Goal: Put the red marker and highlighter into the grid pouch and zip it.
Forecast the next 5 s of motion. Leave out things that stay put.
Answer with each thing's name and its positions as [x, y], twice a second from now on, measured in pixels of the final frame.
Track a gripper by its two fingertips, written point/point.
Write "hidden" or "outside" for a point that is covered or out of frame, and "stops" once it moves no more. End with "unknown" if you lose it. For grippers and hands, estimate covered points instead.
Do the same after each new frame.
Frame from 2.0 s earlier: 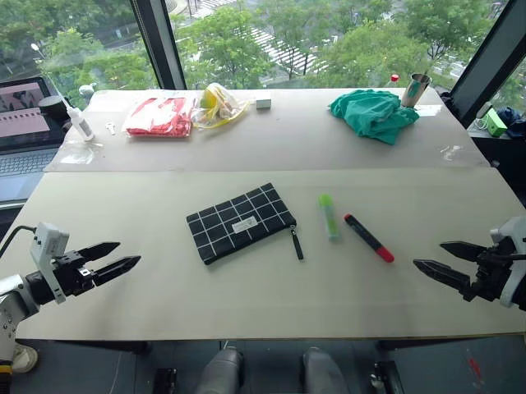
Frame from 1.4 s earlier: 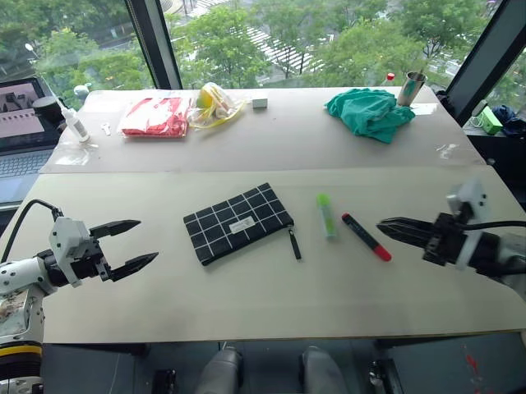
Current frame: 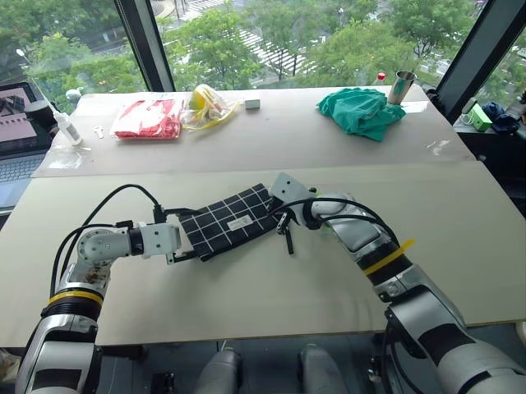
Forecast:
black grid pouch: [233, 222] [236, 223] [240, 224] [249, 221] [251, 220] stops
left gripper: [203, 213]/[209, 251] [217, 227]/[221, 249] [228, 243]/[231, 246] [234, 229]/[232, 232] [234, 234]/[232, 236] [234, 233]/[232, 236] [237, 232]/[234, 235] [238, 232]/[236, 235] [243, 231]/[240, 233] [240, 232]/[237, 234] [237, 232]/[234, 235]
right gripper: [266, 204]/[268, 215] [274, 197]/[268, 210] [284, 189]/[268, 204] [375, 206]/[351, 219] [344, 220]/[325, 238] [309, 226]/[291, 241] [295, 225]/[286, 233] [293, 229]/[289, 234] [240, 239]/[237, 244] [287, 228]/[281, 236] [348, 212]/[339, 221]

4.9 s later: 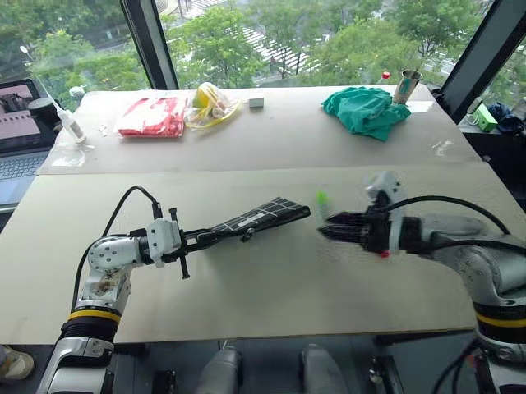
red and black marker: [365, 235] [365, 235] [365, 235] [365, 233] [346, 228] [327, 223] [309, 225] hidden hidden hidden hidden
right gripper: [325, 219]/[316, 229] [369, 214]/[357, 222] [367, 231]/[356, 239] [365, 229]/[359, 235] [344, 225]/[342, 231] [324, 221]/[324, 228] [293, 224]/[295, 231] [258, 227]/[259, 233] [314, 197]/[311, 218] [336, 199]/[322, 213] [321, 204]/[313, 220]

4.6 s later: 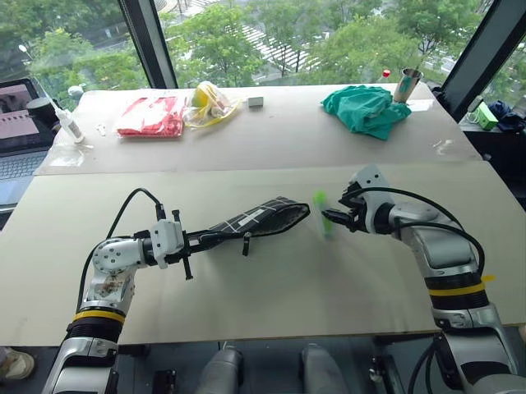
green highlighter: [325, 215] [324, 215] [322, 214] [323, 213] [306, 223] [281, 226] hidden hidden hidden hidden hidden
right gripper: [338, 201]/[321, 213] [317, 205]/[311, 222] [321, 207]/[317, 220] [327, 207]/[324, 222] [310, 215]/[310, 231] [271, 222]/[272, 234] [245, 224]/[247, 235] [320, 189]/[316, 217] [288, 246]/[280, 265] [250, 241]/[240, 258] [247, 235]/[242, 245]

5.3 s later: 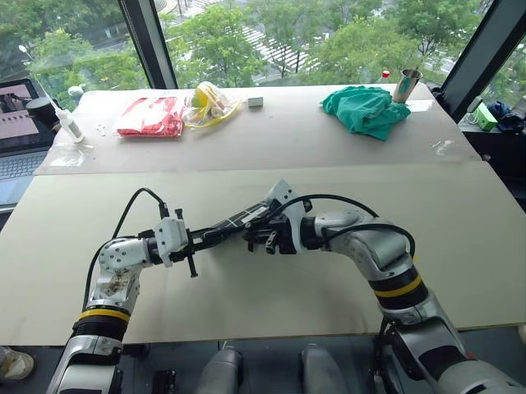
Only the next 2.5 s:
black grid pouch: [255, 220] [270, 231] [258, 222] [262, 224] [269, 234] [267, 241]
left gripper: [243, 228]/[241, 231] [251, 237]/[249, 240] [244, 233]/[242, 236] [242, 233]/[240, 235] [246, 226]/[240, 252] [198, 232]/[195, 272]
right gripper: [245, 231]/[242, 237] [318, 240]/[316, 246] [344, 204]/[335, 222] [361, 225]/[352, 246] [363, 233]/[353, 258] [362, 232]/[353, 259]

